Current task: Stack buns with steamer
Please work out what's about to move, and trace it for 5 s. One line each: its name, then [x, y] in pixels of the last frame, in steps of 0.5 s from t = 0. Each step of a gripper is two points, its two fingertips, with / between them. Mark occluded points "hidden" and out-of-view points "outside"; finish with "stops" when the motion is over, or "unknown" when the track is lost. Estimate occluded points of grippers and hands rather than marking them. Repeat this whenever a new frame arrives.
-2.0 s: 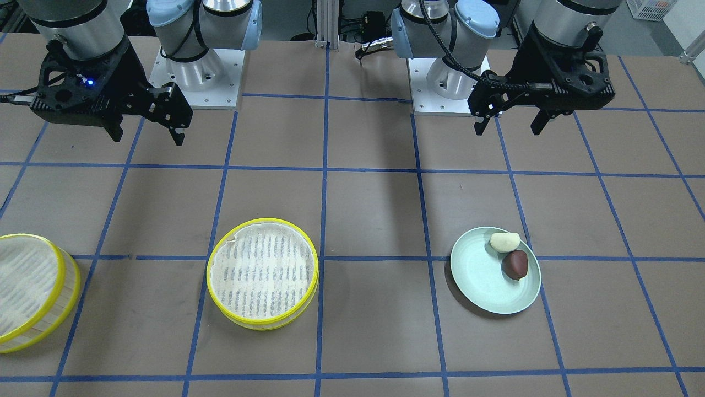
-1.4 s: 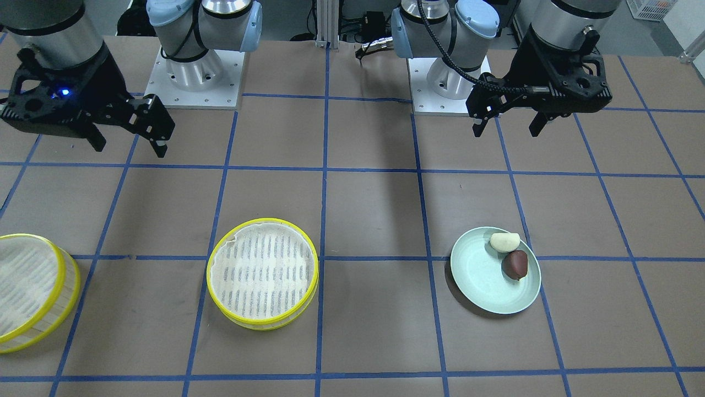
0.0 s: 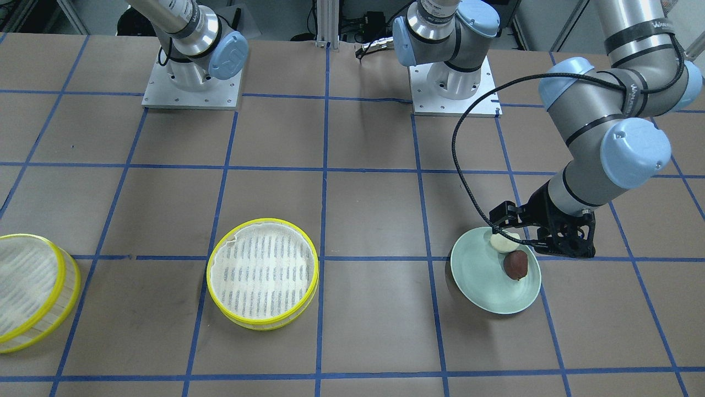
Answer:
white bun: [504, 241] [504, 241] [503, 241] [502, 241] [494, 238] [418, 242] [355, 245] [314, 248] [298, 252] [293, 255] [293, 255]
yellow-rimmed steamer tray: [14, 292] [15, 293] [16, 294] [14, 292] [2, 282] [13, 284] [30, 286] [56, 287] [69, 288] [77, 289] [119, 274]
robot's left gripper: [534, 235]/[493, 230] [523, 244]/[488, 238] [517, 241]/[486, 235] [507, 242]/[499, 240] [499, 234]/[495, 234] [429, 233]/[426, 233] [358, 238]/[356, 238] [316, 241]/[314, 241] [297, 247]/[293, 247] [310, 247]/[278, 251] [332, 257]/[292, 260]
robot's right gripper: outside outside outside outside outside outside outside outside [14, 268]/[11, 267] [21, 267]/[18, 266] [62, 254]/[58, 253]

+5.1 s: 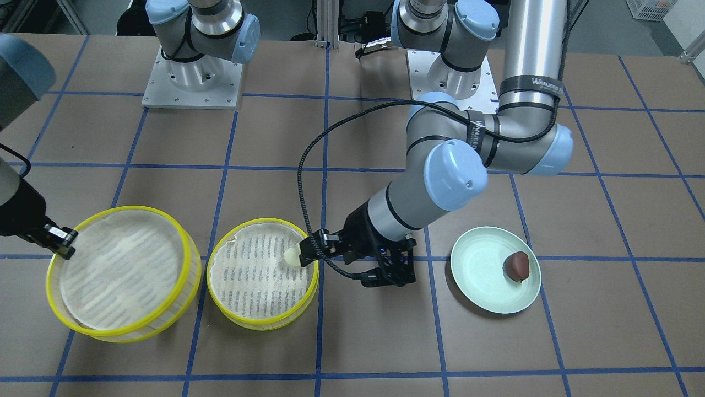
brown bun: [515, 265] [515, 265] [515, 265] [515, 265] [515, 265] [512, 263] [504, 261] [492, 258] [447, 249] [389, 238] [346, 235]
yellow-rimmed steamer tray: [123, 272] [208, 261] [250, 259] [253, 262] stops
robot's left gripper: [340, 258]/[301, 261] [443, 253]/[401, 249] [520, 242]/[477, 233] [543, 253]/[503, 238] [536, 267]/[498, 251] [522, 268]/[489, 253] [505, 257]/[495, 253] [492, 255]/[485, 254] [447, 247]/[442, 246] [380, 233]/[376, 233] [327, 222]/[322, 221]
robot's right gripper: [70, 254]/[66, 253] [162, 248]/[158, 248] [201, 251]/[196, 251] [206, 255]/[202, 255] [199, 257]/[195, 257] [200, 254]/[196, 253] [204, 250]/[200, 250] [206, 251]/[202, 250] [214, 251]/[183, 246] [168, 214]/[116, 202] [105, 165]/[48, 149]

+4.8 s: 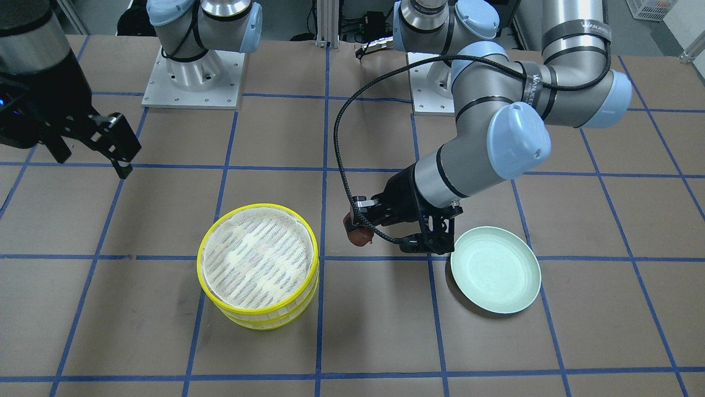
brown bun: [358, 232] [331, 239] [304, 247] [281, 253] [263, 255] stops
robot's left gripper: [351, 227]/[346, 227] [308, 225]/[303, 224] [294, 238]/[285, 237] [300, 242]/[275, 240] [324, 239]/[284, 238] [416, 223]/[371, 220] [517, 172]/[465, 172] [534, 129]/[480, 130] [517, 140]/[465, 140] stops
robot's right gripper: [127, 177]/[70, 163] [99, 157]/[41, 141] [99, 153]/[40, 137] [99, 153]/[40, 136] [99, 152]/[41, 136] [120, 149]/[62, 135] [157, 146]/[99, 132] [173, 145]/[116, 132] stops

